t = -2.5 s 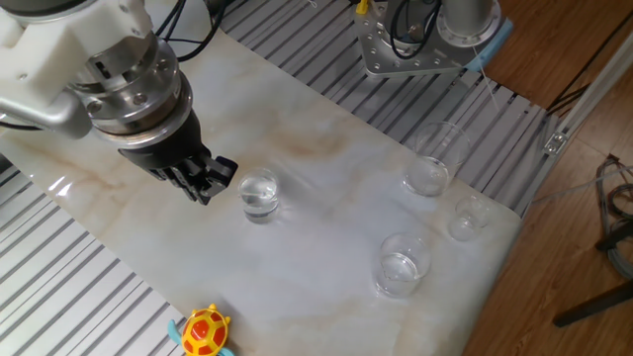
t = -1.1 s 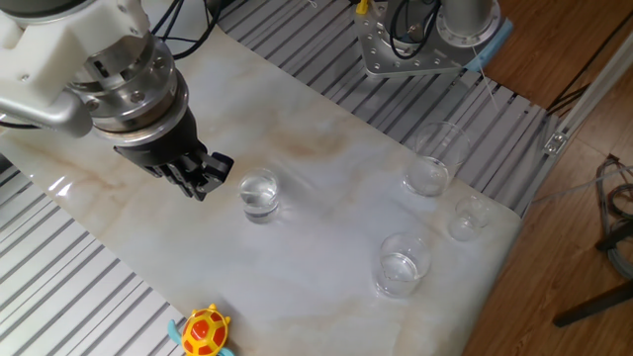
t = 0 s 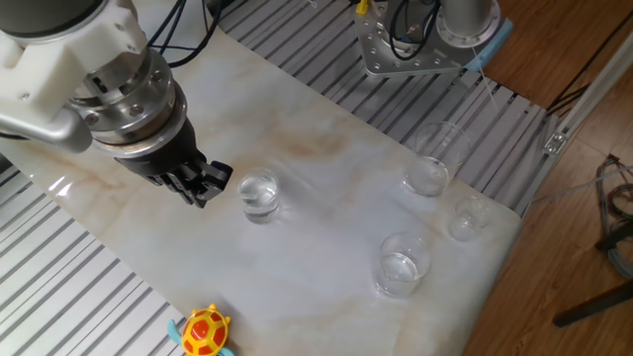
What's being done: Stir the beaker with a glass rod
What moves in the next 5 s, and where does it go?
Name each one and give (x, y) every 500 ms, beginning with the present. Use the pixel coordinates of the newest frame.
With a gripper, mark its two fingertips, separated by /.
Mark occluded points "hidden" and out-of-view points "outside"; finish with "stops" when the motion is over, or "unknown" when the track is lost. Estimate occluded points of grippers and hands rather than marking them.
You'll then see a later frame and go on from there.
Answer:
clear glass rod: (221, 193) (222, 193) (222, 194) (222, 199) (222, 202) stops
gripper: (201, 196)/(200, 195) (203, 195)/(202, 195) (203, 195)/(202, 195) (207, 197)/(197, 194) (209, 197)/(195, 193) (209, 197)/(195, 194) (201, 195)/(199, 195) (199, 200)/(199, 200) (202, 206)/(202, 205) (193, 190)/(193, 189) (177, 170)/(176, 169)

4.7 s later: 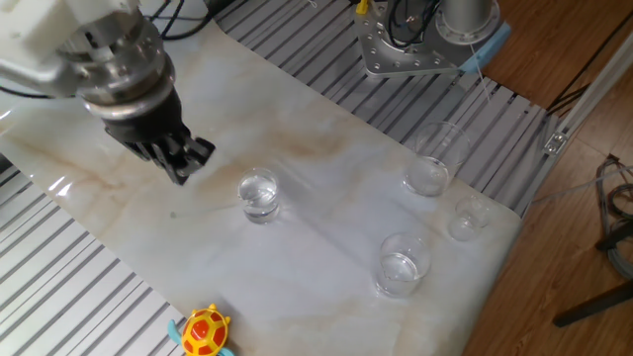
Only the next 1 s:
gripper: (184, 176)/(183, 176) (172, 165)/(172, 164) (169, 159)/(168, 159)

